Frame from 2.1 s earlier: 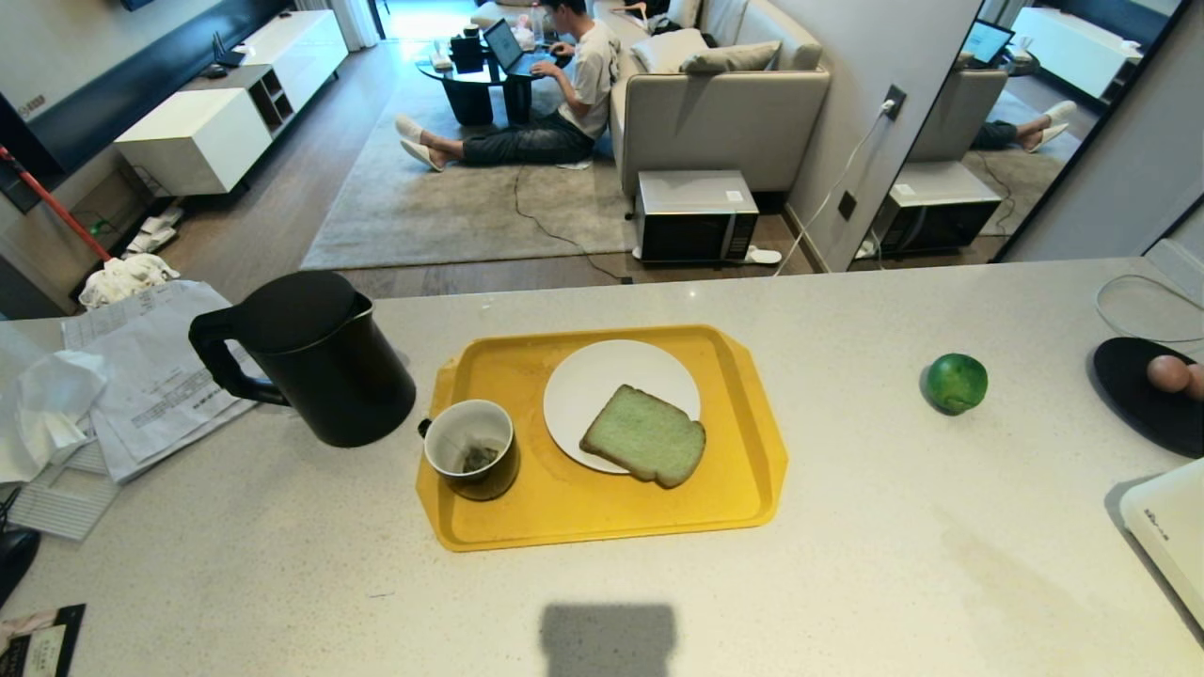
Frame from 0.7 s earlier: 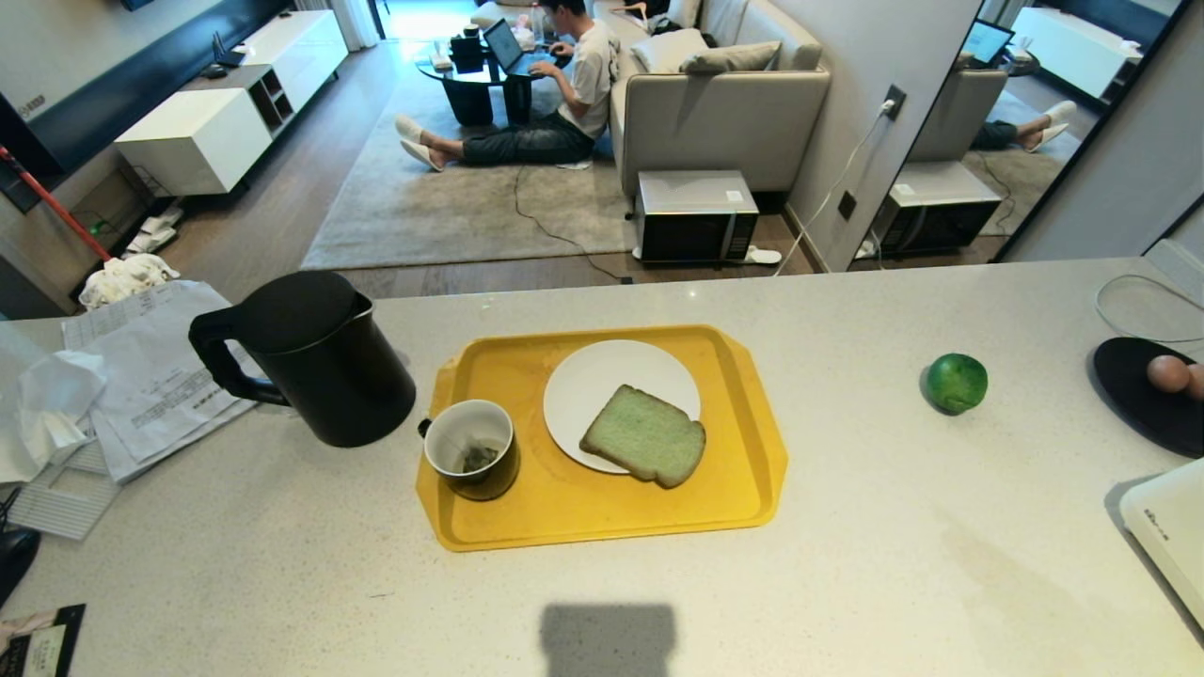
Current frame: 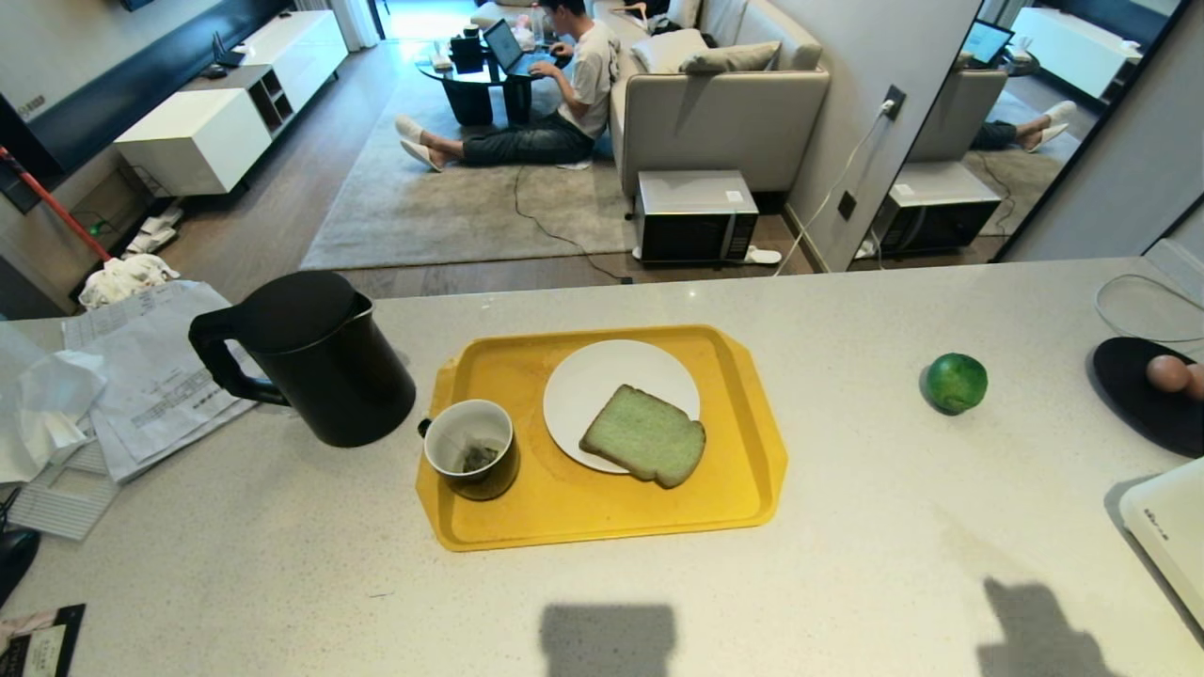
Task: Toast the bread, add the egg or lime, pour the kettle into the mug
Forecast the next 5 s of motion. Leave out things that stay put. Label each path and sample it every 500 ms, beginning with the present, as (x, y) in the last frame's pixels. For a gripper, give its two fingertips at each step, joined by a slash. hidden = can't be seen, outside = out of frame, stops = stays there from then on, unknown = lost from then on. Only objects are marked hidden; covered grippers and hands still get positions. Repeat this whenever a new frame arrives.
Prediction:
robot's right gripper: outside (974, 396)/(975, 396) (848, 490)/(853, 492) (747, 461)/(800, 485) (700, 466)/(765, 488) (671, 467)/(740, 488) (650, 465)/(717, 490) (636, 453)/(700, 483) stops

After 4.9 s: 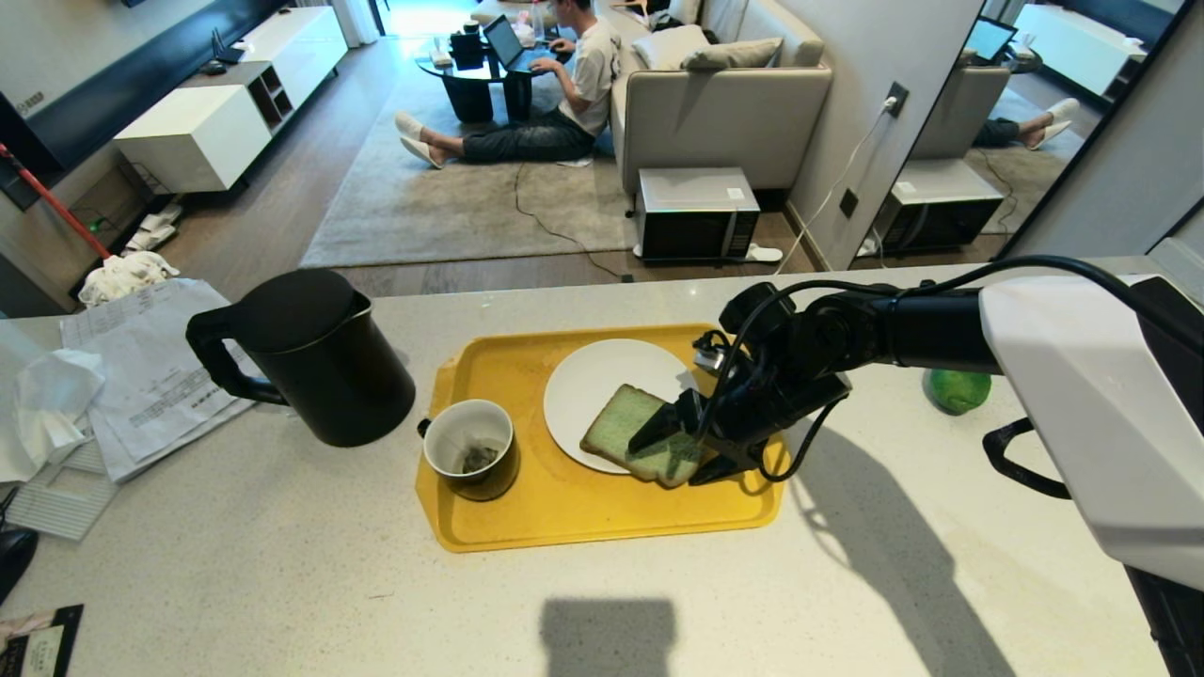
green bread slice: (643, 436) (636, 435) (644, 422) (688, 385) (770, 318) (903, 330) (1041, 333) (1146, 305) (1185, 294) stops
robot's right gripper: (631, 449)/(694, 478) (653, 462)/(680, 475) (672, 457)/(674, 458) (690, 409)/(692, 410) (793, 356)/(795, 356) (954, 367)/(957, 367) (1113, 381)/(1117, 380) outside outside outside outside

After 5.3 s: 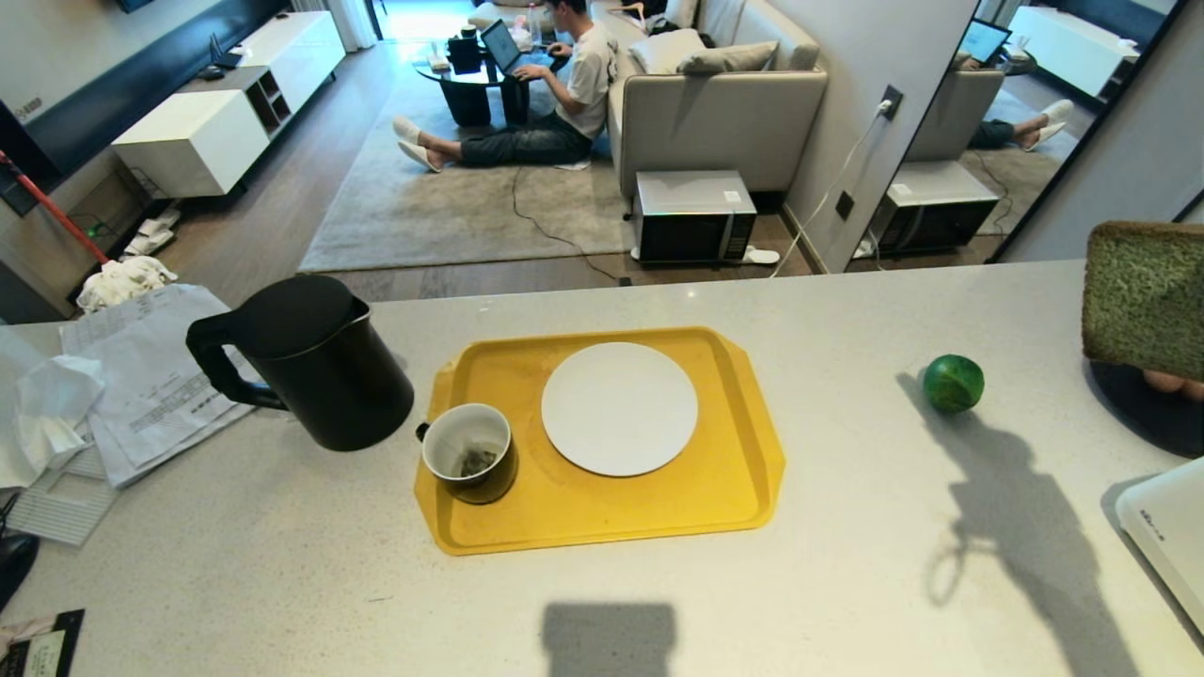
green bread slice: (1187, 301) (1180, 310) (1162, 290) (1136, 266) (1055, 258) (1021, 265) (1009, 275) (1001, 287) (998, 293) (995, 295) (961, 297)
robot's right gripper: outside outside outside outside (1140, 280)/(1142, 279) (1088, 293)/(1090, 291) (1087, 304)/(1089, 303) (1083, 317)/(1085, 316) (1073, 320)/(1076, 319) (1069, 323)/(1071, 322) (1056, 316)/(1058, 315)

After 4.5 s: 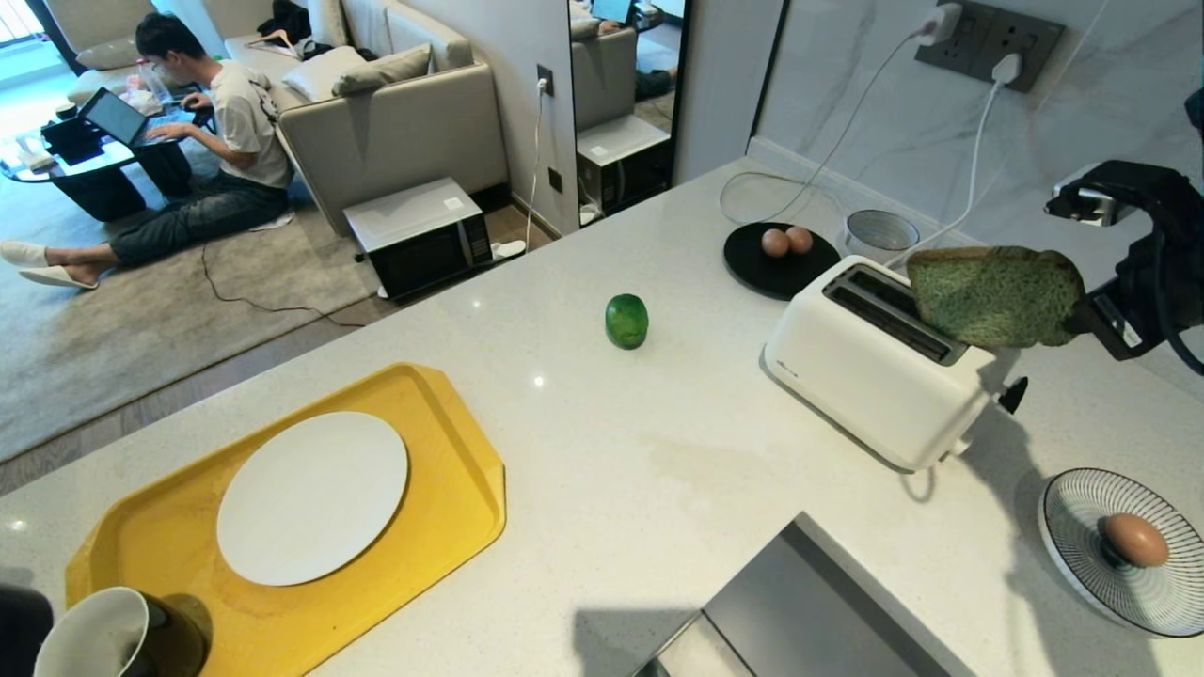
green bread slice: (997, 295) (963, 297) (930, 298) (903, 299) (903, 299) (903, 299) (903, 299) (901, 302) (895, 310) (889, 320) (885, 326)
black toaster lever: (1014, 395) (1014, 395) (1014, 395) (1014, 395) (1014, 395) (1014, 395) (1014, 395) (1010, 399) (999, 409) (987, 419) (980, 425)
robot's right gripper: (1070, 323)/(1072, 322) (1056, 315)/(1058, 314) (1036, 329)/(1073, 306) (1024, 338)/(1095, 298) (1066, 357)/(1068, 356) (1059, 375)/(1061, 374) (1053, 379)/(1055, 379) (1013, 380)/(1015, 379) (999, 397)/(1001, 397) (987, 411)/(989, 411) (981, 417)/(982, 416)

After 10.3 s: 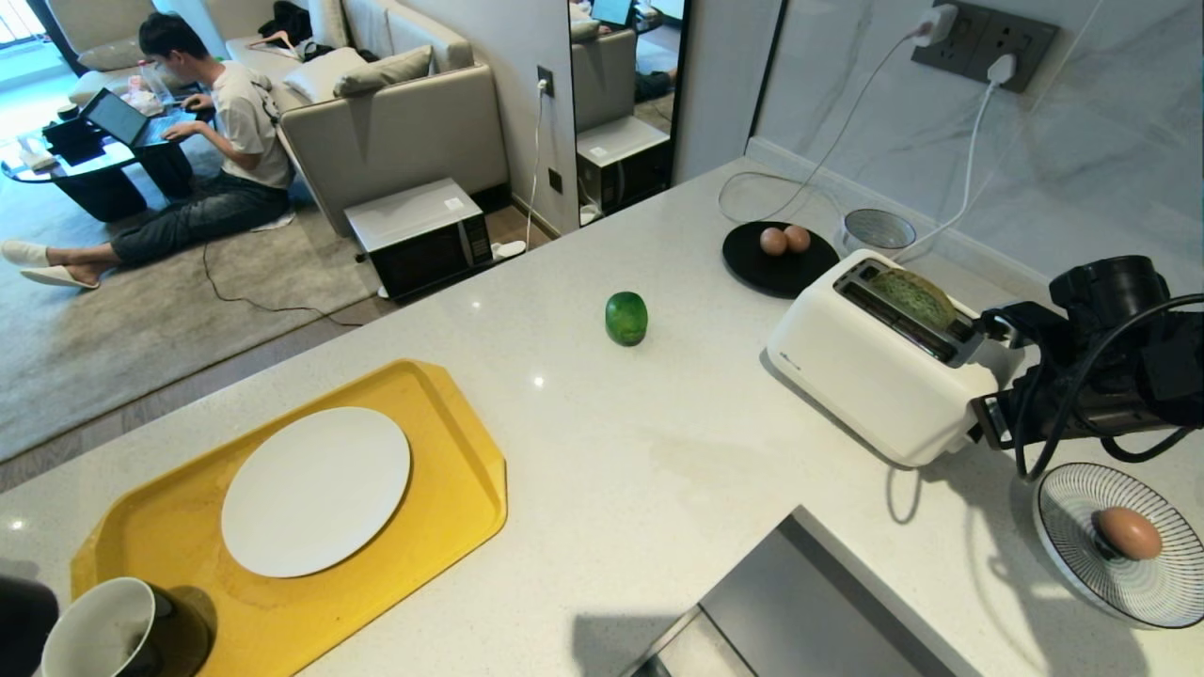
green bread slice: (884, 327) (884, 327) (884, 327) (884, 327) (888, 325) (890, 318) (893, 310) (897, 304) stops
black toaster lever: (980, 429) (980, 429) (980, 429) (980, 429) (982, 427) (986, 417) (993, 408) (1000, 402) (1007, 395) stops
robot's right gripper: (980, 427)/(982, 427) (980, 427)/(982, 427) (981, 427)/(982, 427) (982, 425)/(983, 425) (984, 423)/(985, 423) (991, 419)/(993, 418) (1014, 402)/(1015, 401) (1063, 381)/(1065, 380) (1133, 345)/(1135, 344) (1171, 314)/(1173, 313) (1150, 277)/(1153, 276)

